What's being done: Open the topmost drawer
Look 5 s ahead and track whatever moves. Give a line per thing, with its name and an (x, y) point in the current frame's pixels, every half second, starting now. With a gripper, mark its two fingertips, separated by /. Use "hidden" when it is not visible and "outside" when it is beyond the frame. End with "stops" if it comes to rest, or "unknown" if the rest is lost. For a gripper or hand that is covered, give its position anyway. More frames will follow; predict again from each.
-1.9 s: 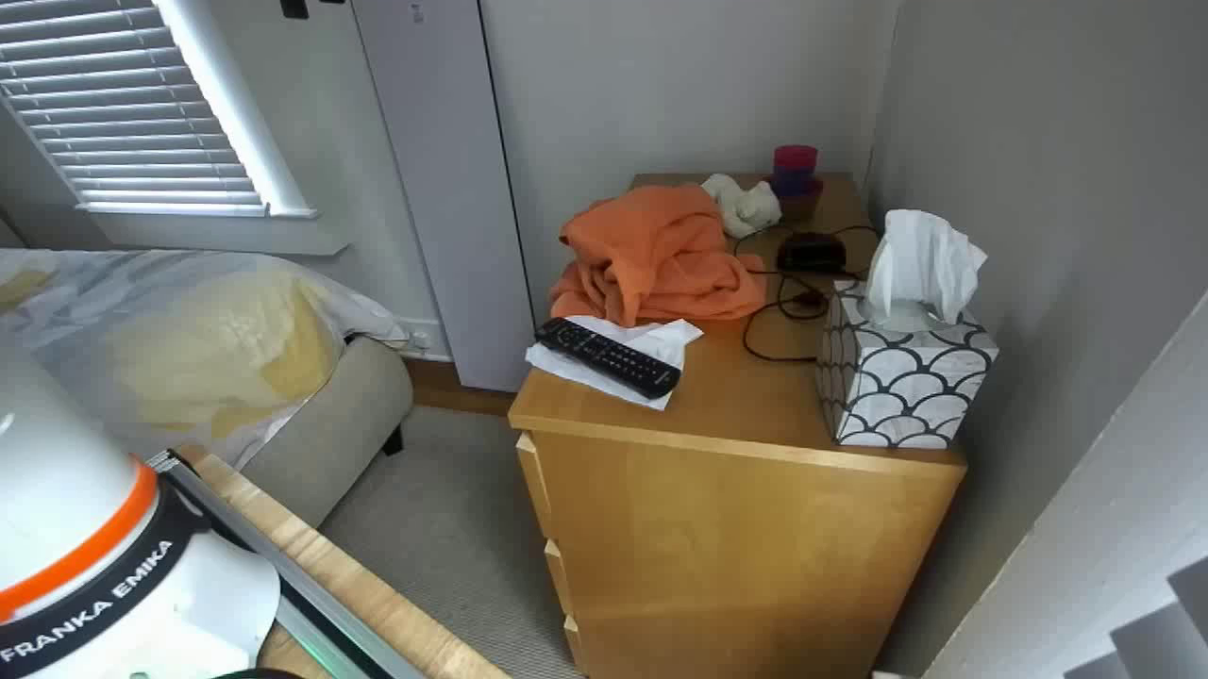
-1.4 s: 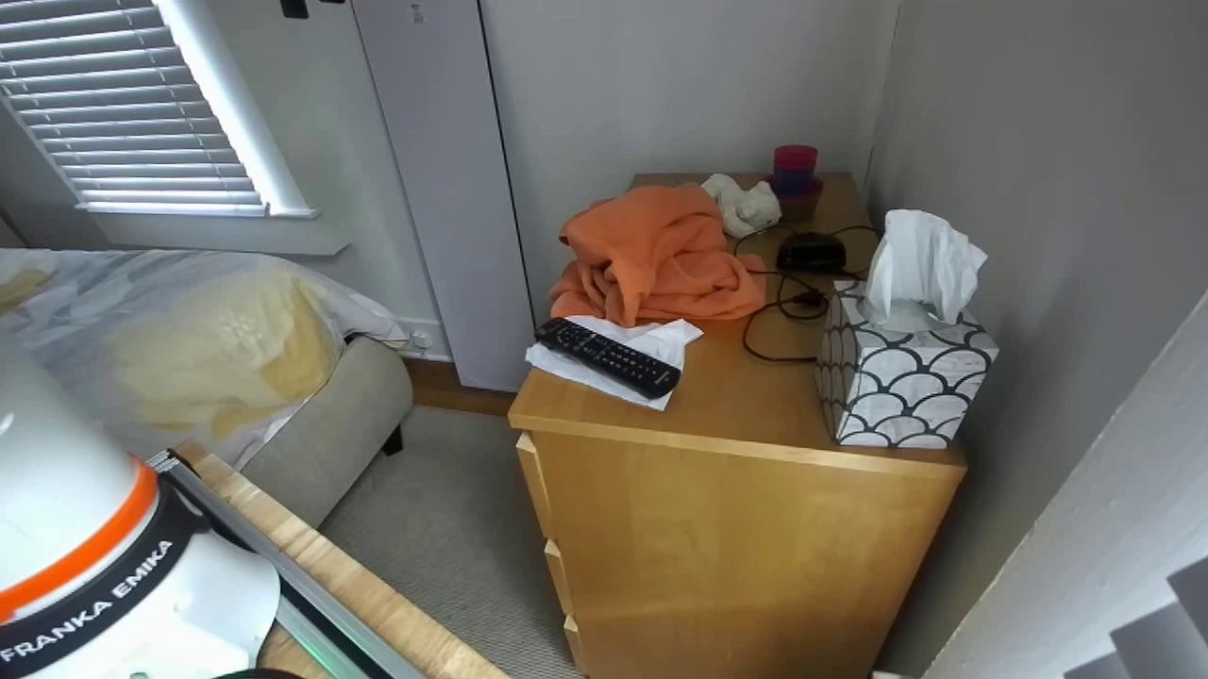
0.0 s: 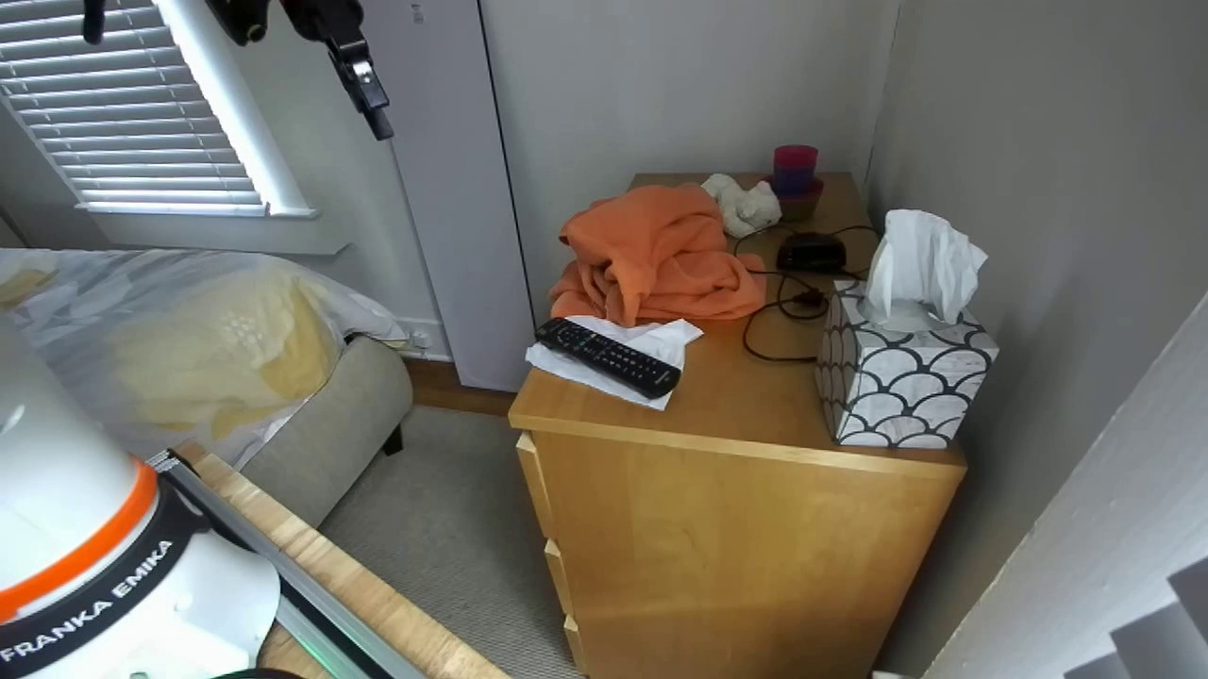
gripper: (384, 106)/(389, 135) (444, 201)/(435, 224) (478, 247)/(459, 267) (484, 267)/(463, 284) (510, 324)/(483, 334) (546, 351)/(518, 361) (562, 354)/(536, 368) (561, 350)/(538, 369) (561, 350)/(538, 368) (552, 342)/(533, 366) (557, 333)/(540, 361)

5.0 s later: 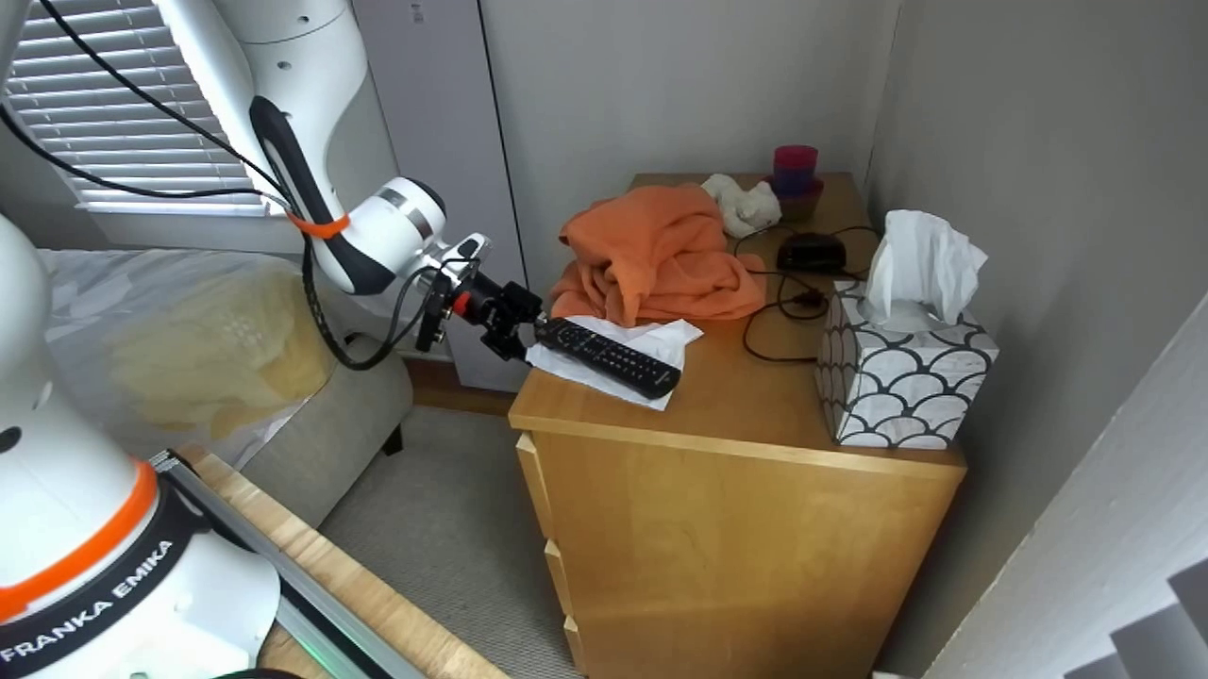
wooden drawer with grey sides: (664, 351) (664, 351) (664, 351) (660, 351) (644, 350) (608, 347) (584, 346) (572, 345) stops
gripper: (557, 333)/(540, 361) (569, 336)/(550, 365) (572, 340)/(551, 367) (569, 339)/(543, 365) (548, 336)/(520, 363) (502, 332)/(472, 358) (457, 327)/(421, 348) (408, 306)/(365, 317) (460, 277)/(426, 291) (510, 292)/(485, 301) (504, 331)/(500, 331)

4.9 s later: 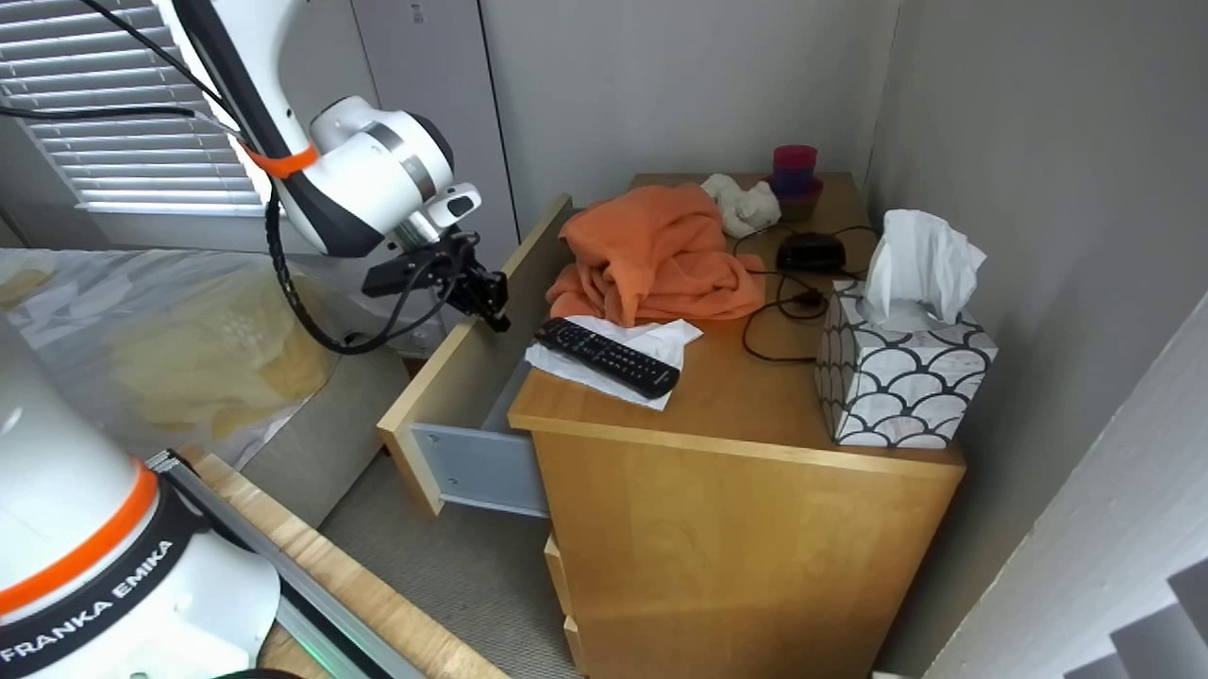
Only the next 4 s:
wooden drawer with grey sides: (572, 345) (572, 345) (572, 345) (560, 344) (547, 343) stops
gripper: (508, 326)/(501, 328) (491, 336)/(491, 336) (469, 348)/(468, 348) (459, 349)/(459, 349) (440, 347)/(439, 347) (428, 345)/(427, 345) (444, 311)/(443, 311) (489, 283)/(466, 285) (510, 244)/(461, 252)

